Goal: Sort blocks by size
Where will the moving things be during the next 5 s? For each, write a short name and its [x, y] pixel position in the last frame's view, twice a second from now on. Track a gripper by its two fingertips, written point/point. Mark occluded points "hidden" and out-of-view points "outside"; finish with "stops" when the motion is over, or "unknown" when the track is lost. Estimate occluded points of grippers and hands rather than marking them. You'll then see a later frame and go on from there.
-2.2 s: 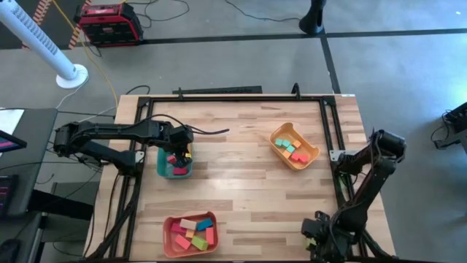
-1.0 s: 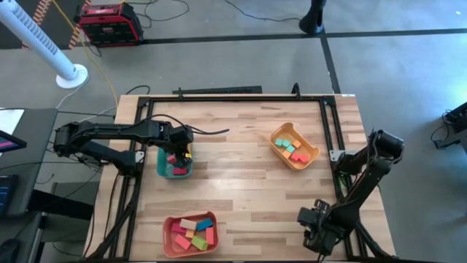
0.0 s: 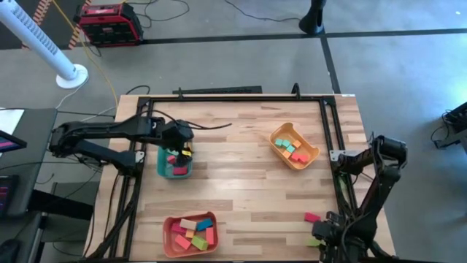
lime green block: [314, 242] [314, 242] [314, 243] [306, 242] [284, 233] [258, 219] [236, 202] [229, 190] [229, 188] [227, 188] [223, 190]
robot's left gripper: [188, 142]/[192, 152] [190, 145]/[194, 156] [191, 152]/[193, 164] [204, 159]/[203, 172] [210, 162]/[207, 177] [209, 171]/[204, 187] [212, 170]/[208, 187] [219, 176]/[214, 191] [225, 179]/[220, 194] [229, 182]/[223, 197] [228, 186]/[225, 195]
robot's right gripper: [318, 248]/[321, 235] [314, 248]/[316, 234] [313, 248]/[315, 235] [310, 244]/[312, 237] [286, 245]/[286, 237] [256, 231]/[256, 223] [235, 205]/[234, 201] [229, 192]/[229, 188] [229, 191]/[229, 188] [228, 190]/[228, 187] [222, 192]/[222, 189]

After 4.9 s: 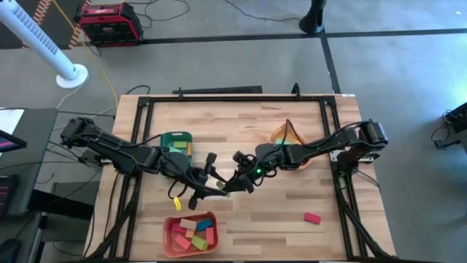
lime green block: [223, 189] [223, 193] [223, 195] [223, 196] [223, 196] [223, 196] [209, 189] [178, 165] hidden hidden [183, 159]
robot's left gripper: [229, 184]/[225, 195] [224, 191]/[220, 198] [220, 190]/[216, 198] [221, 190]/[218, 198] [221, 192]/[218, 196] [220, 193]/[219, 196] [208, 185]/[206, 188] [176, 164]/[176, 167] [170, 156]/[171, 159] [174, 153]/[175, 156] [177, 152]/[179, 160]
robot's right gripper: [223, 191]/[223, 188] [221, 194]/[221, 191] [222, 196]/[221, 193] [222, 195]/[221, 192] [222, 195]/[221, 193] [222, 195]/[220, 192] [222, 196]/[221, 192] [235, 217]/[234, 212] [273, 221]/[275, 211] [317, 226]/[320, 215] [315, 230]/[319, 219]

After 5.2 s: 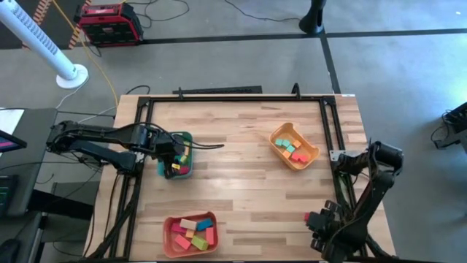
red block: [312, 218] [311, 218] [309, 218] [308, 220] [307, 222] [306, 222] [301, 222] [277, 222] [255, 216] [239, 201] [223, 186]
robot's left gripper: [177, 155]/[179, 163] [178, 158]/[180, 166] [178, 158]/[180, 166] [178, 158]/[180, 166] [178, 158]/[180, 167] [178, 158]/[180, 167] [179, 158]/[181, 166] [185, 153]/[186, 162] [193, 162]/[191, 173] [199, 162]/[196, 173] [209, 166]/[206, 178]
robot's right gripper: [314, 228]/[318, 217] [308, 231]/[312, 220] [307, 229]/[311, 221] [306, 229]/[307, 224] [308, 229]/[314, 215] [306, 232]/[311, 219] [302, 229]/[307, 220] [284, 232]/[287, 226] [251, 223]/[252, 217] [231, 202]/[231, 198] [220, 187]/[219, 182]

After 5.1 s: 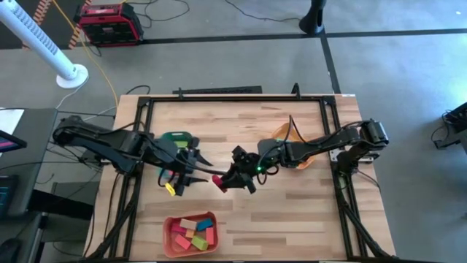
red block: [220, 183] [220, 186] [220, 186] [218, 186] [208, 183] [182, 170] [173, 162] [175, 164] stops
robot's left gripper: [212, 166]/[208, 179] [221, 175]/[215, 189] [223, 180]/[218, 192] [220, 186]/[218, 190] [213, 186]/[212, 190] [185, 162]/[184, 166] [171, 156]/[171, 159] [169, 158]/[170, 160] [169, 159]/[170, 162] [169, 157]/[171, 163] [176, 145]/[177, 152]
robot's right gripper: [220, 186]/[218, 181] [220, 188]/[219, 183] [220, 187]/[219, 183] [220, 187]/[219, 183] [221, 189]/[219, 183] [228, 200]/[229, 192] [235, 211]/[235, 202] [237, 217]/[237, 208] [238, 220]/[238, 210] [239, 219]/[239, 209] [259, 186]/[258, 173]

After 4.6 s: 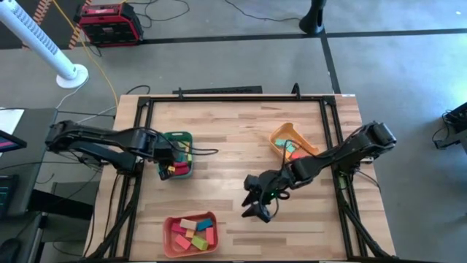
robot's left gripper: [170, 156]/[172, 163] [171, 141]/[173, 149] [161, 133]/[161, 141] [173, 140]/[174, 147] [180, 150]/[180, 156] [183, 153]/[183, 160] [184, 158]/[183, 165] stops
robot's right gripper: [241, 217]/[241, 206] [267, 178]/[266, 165] [289, 157]/[289, 145] [286, 157]/[287, 148] [286, 156]/[287, 148] [286, 148]/[288, 140] stops

